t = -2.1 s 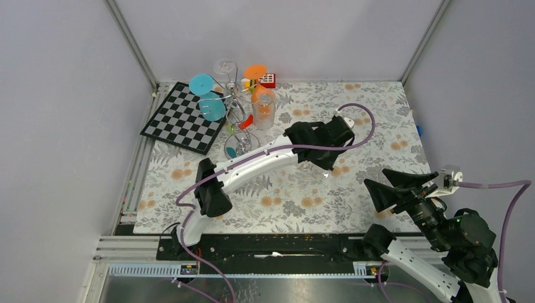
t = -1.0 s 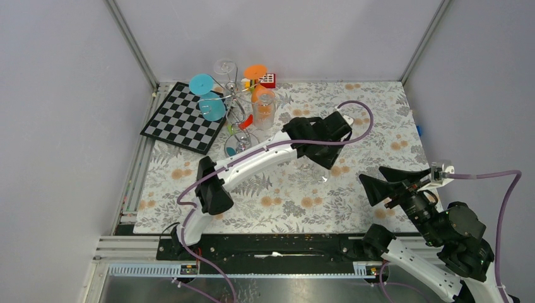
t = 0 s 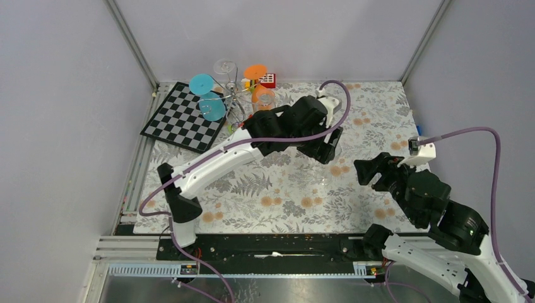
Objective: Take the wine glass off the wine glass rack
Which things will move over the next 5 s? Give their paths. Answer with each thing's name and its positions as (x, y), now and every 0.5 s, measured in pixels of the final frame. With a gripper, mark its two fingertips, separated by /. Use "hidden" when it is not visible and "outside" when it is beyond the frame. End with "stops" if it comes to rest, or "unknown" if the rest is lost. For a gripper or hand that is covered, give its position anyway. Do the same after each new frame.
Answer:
robot's left gripper: (314, 146)/(332, 156) (275, 149)/(295, 157) (266, 139)/(287, 146) (251, 132)/(276, 139) (244, 128)/(270, 134) (243, 103)/(269, 103) (239, 105)/(264, 104) (233, 106)/(258, 105) (221, 110)/(246, 107) (214, 111)/(240, 106) (214, 111)/(239, 107)
robot's right gripper: (355, 160)/(374, 161) (340, 141)/(361, 144) (337, 148)/(345, 148) (346, 143)/(346, 143) (342, 133)/(351, 134) (341, 119)/(354, 120) (306, 103)/(314, 111) (284, 89)/(287, 99) (274, 92)/(276, 98) (272, 94)/(273, 96) (271, 94)/(272, 96)

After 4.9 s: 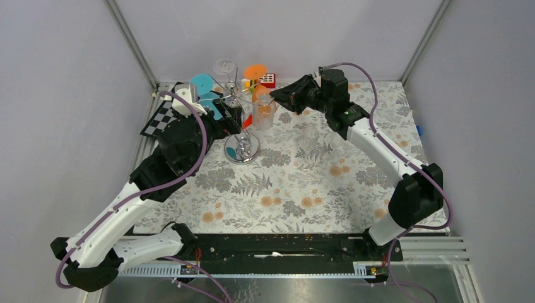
clear wine glass: (263, 111) (262, 111) (271, 109) (269, 110) (262, 110) (261, 107) (265, 103) (267, 101) (268, 101) (274, 99) (280, 97)
blue wine glass: (208, 100) (208, 100) (210, 100) (210, 100) (209, 100) (209, 100) (213, 107) stops
robot's left gripper: (214, 111)/(239, 107) (213, 111)/(239, 107) (212, 111)/(238, 106) (214, 112)/(240, 107) (215, 116)/(240, 111) (215, 121)/(240, 117) (219, 124)/(243, 121) stops
robot's right gripper: (271, 94)/(272, 96) (271, 93)/(271, 94) (275, 92)/(275, 93) (273, 95)/(273, 95) (266, 95)/(266, 95) (266, 90)/(266, 91) (271, 89)/(272, 90) (276, 83)/(276, 84) (274, 83)/(274, 84) (276, 81)/(277, 82) (280, 79)/(281, 80)

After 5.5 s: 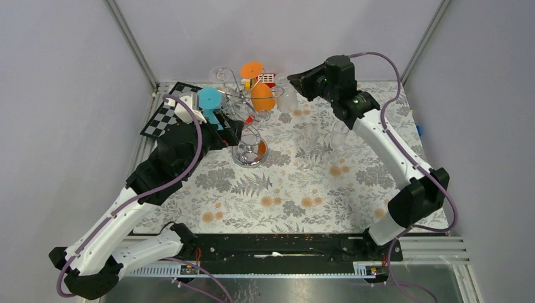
clear wine glass: (286, 95) (312, 105) (311, 138) (304, 159) (300, 159) (299, 158) (300, 162) (305, 166) (307, 171) (306, 177) (307, 181)
robot's left gripper: (218, 125)/(242, 122) (227, 128)/(250, 126) (282, 143)/(294, 145) (298, 160)/(304, 159) (298, 163)/(301, 161) (301, 161)/(301, 161) (299, 173)/(299, 173) (293, 184)/(293, 184) (289, 191)/(288, 191) (282, 198)/(281, 199) (281, 200)/(280, 201)
robot's right gripper: (290, 77)/(291, 78) (321, 86)/(322, 87) (316, 137)/(316, 137) (308, 150)/(308, 151) (305, 151)/(305, 151) (305, 149)/(307, 152) (332, 143)/(335, 142) (320, 145)/(318, 143) (320, 157)/(316, 155) (325, 168)/(319, 165) (331, 180)/(322, 175)

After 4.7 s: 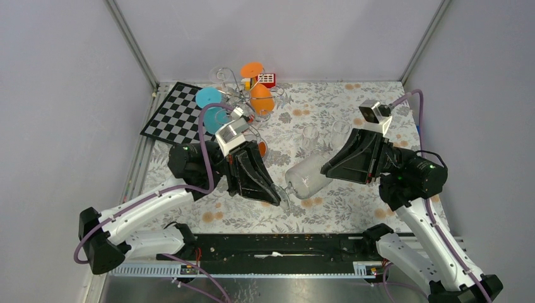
clear wine glass: (306, 179) (309, 177) (316, 169) (323, 161) (366, 135) (379, 144) (362, 151) stops
robot's left gripper: (281, 199)/(280, 200) (283, 198)/(283, 198) (297, 184)/(283, 196) (286, 158)/(276, 180) (249, 136)/(265, 146) (234, 131)/(254, 140) (220, 131)/(242, 135) (215, 130)/(238, 133) (213, 131)/(237, 133) (197, 112)/(220, 103) (188, 108)/(199, 96)
robot's right gripper: (326, 171)/(322, 169) (330, 181)/(322, 176) (330, 185)/(330, 185) (334, 171)/(334, 171) (362, 131)/(362, 131) (378, 137)/(378, 137) (357, 148)/(357, 148) (353, 148)/(353, 148) (351, 145)/(358, 147) (357, 129)/(368, 133) (353, 132)/(365, 136)

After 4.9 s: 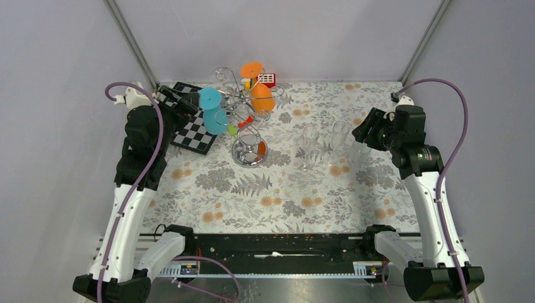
blue wine glass: (213, 111) (213, 111) (204, 110) (206, 109) (206, 102) (214, 100) (214, 108) (224, 115) (253, 116) (292, 122) (304, 126)
robot's left gripper: (184, 108)/(198, 94) (197, 106)/(203, 98) (203, 100)/(203, 100) (202, 98)/(202, 98) (198, 91)/(198, 91) (210, 89)/(210, 89) (210, 105)/(210, 105) (204, 107)/(204, 107) (218, 117)/(218, 117) (263, 125)/(263, 125) (262, 129)/(262, 129)
robot's right gripper: (354, 131)/(366, 136) (350, 133)/(362, 137) (349, 132)/(362, 137) (349, 132)/(361, 137) (348, 133)/(360, 137) (347, 133)/(360, 137) (347, 132)/(360, 136) (341, 128)/(352, 131) (336, 122)/(344, 122) (342, 113)/(333, 110) (337, 126)/(325, 121)

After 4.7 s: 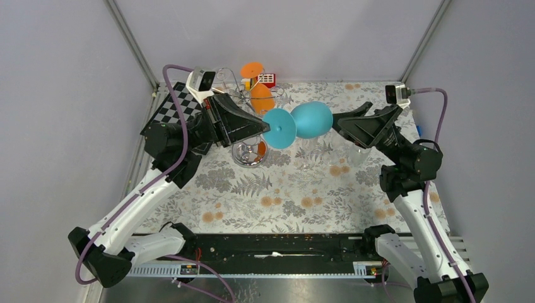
blue wine glass: (301, 123) (306, 128) (307, 128) (316, 120) (360, 117) (393, 134) (393, 151) (386, 156) stops
robot's left gripper: (269, 125)/(269, 125) (258, 132)/(258, 132) (268, 127)/(258, 132) (255, 113)/(250, 122) (211, 115)/(230, 113) (192, 118)/(214, 114) (191, 119)/(214, 115) (190, 121)/(214, 117) (189, 120)/(213, 116) (201, 93)/(224, 84) (187, 86)/(202, 70)
robot's right gripper: (338, 119)/(325, 115) (333, 125)/(329, 123) (339, 132)/(339, 132) (332, 128)/(332, 128) (357, 115)/(357, 115) (398, 124)/(398, 124) (389, 141)/(389, 141) (383, 143)/(383, 143) (379, 141)/(387, 145) (388, 129)/(398, 135) (381, 129)/(392, 135)

